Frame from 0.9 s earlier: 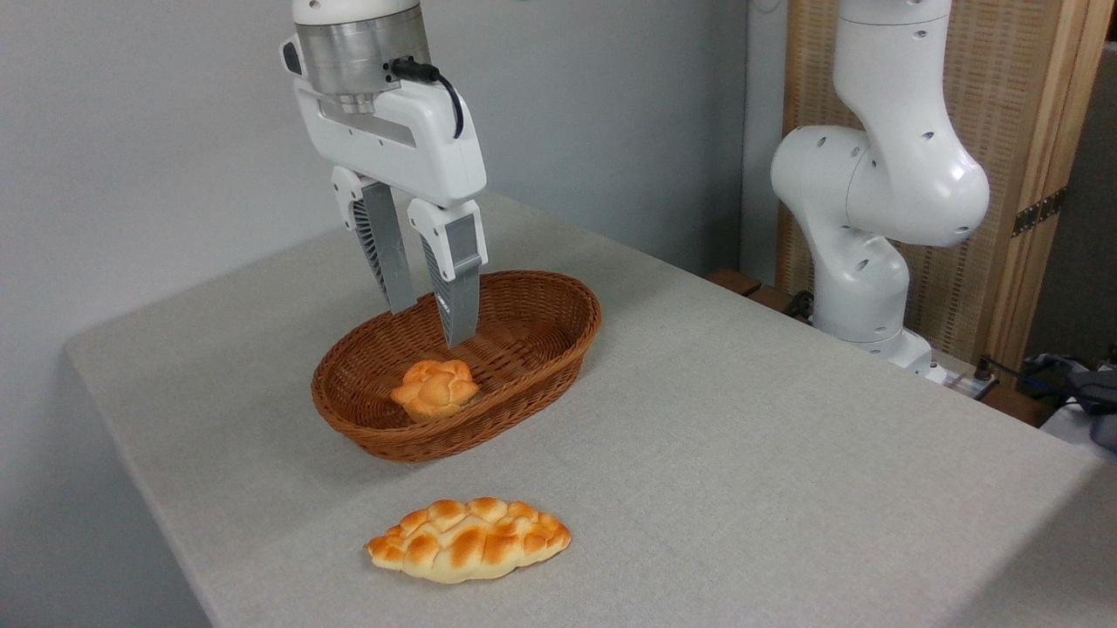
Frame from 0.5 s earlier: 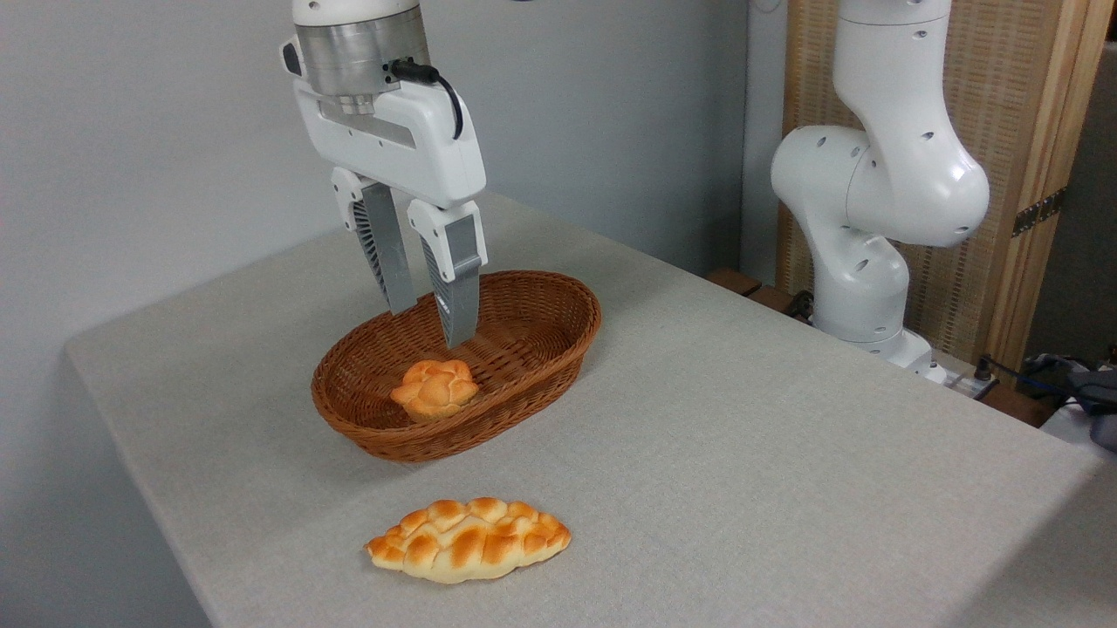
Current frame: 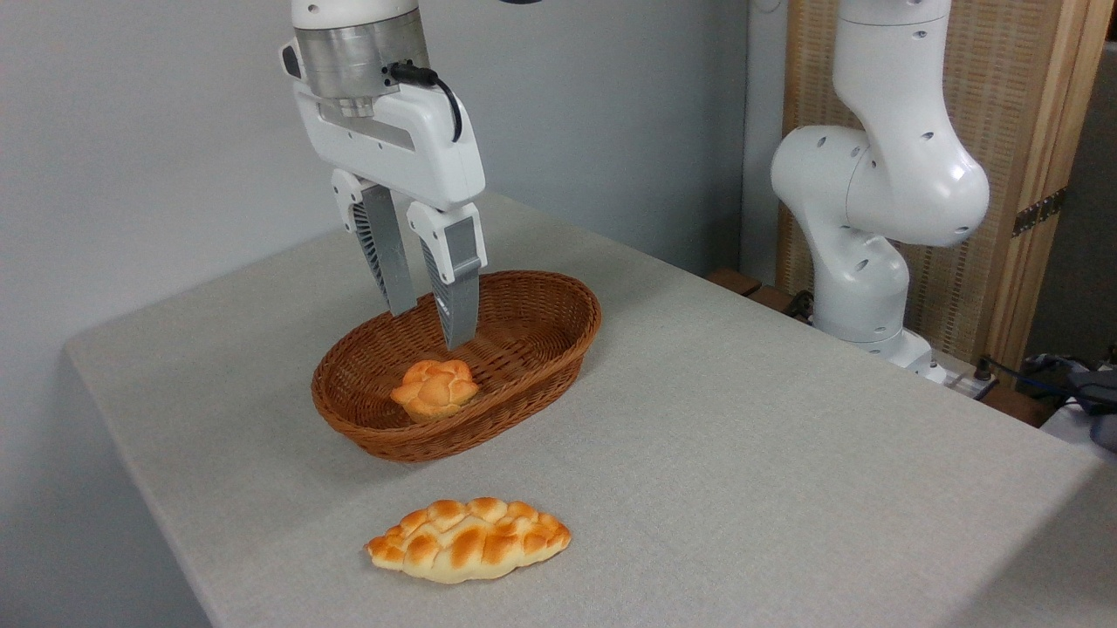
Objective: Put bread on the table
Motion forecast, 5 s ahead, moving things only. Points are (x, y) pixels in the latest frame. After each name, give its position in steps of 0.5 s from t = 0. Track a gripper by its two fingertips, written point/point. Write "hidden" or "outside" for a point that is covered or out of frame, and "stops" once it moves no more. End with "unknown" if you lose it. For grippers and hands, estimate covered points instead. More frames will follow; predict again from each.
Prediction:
round orange bread roll: (435, 391) (435, 391) (435, 391) (435, 391) (435, 391) (435, 389) (438, 380) (441, 370) (455, 370) (512, 406) (564, 436)
robot gripper: (403, 310)/(461, 344) (403, 310)/(461, 344) (404, 313)/(449, 348) (407, 322)/(441, 359) (418, 353)/(445, 391) (422, 367)/(445, 406) (426, 359)/(447, 394) (431, 351)/(449, 381) (446, 352)/(462, 379) (502, 386)/(520, 416) (551, 416)/(570, 447)

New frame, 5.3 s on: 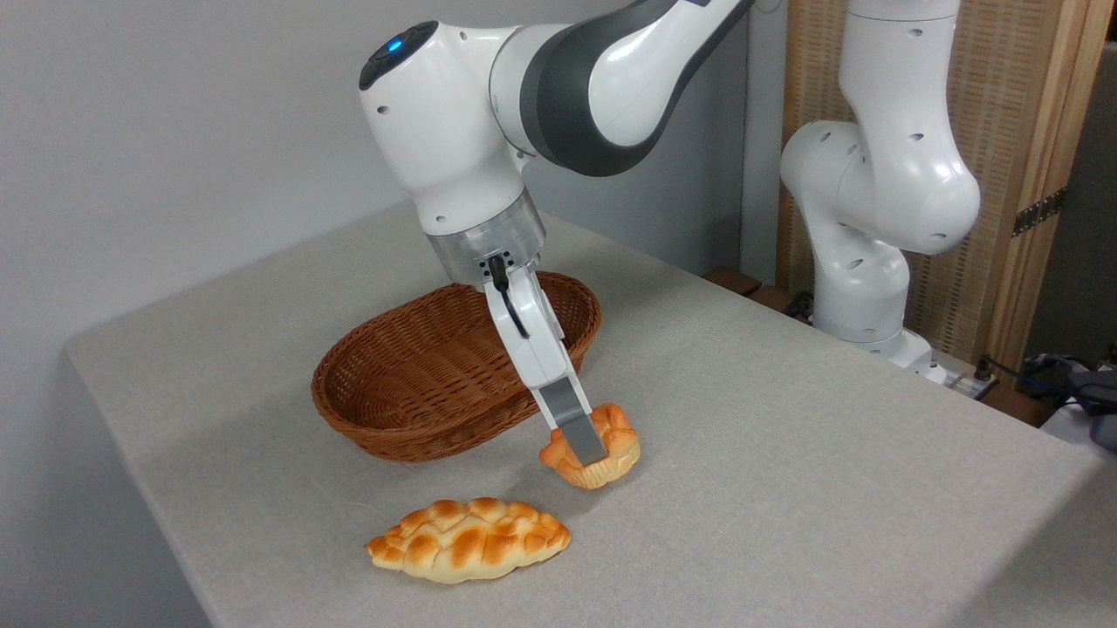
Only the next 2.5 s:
round orange bread roll: (592, 448) (601, 458) (611, 467) stops
robot gripper: (574, 429)/(593, 461) (538, 402)/(565, 441) (503, 375)/(538, 422) (409, 303)/(466, 347) (385, 294)/(446, 336) (393, 293)/(450, 335)

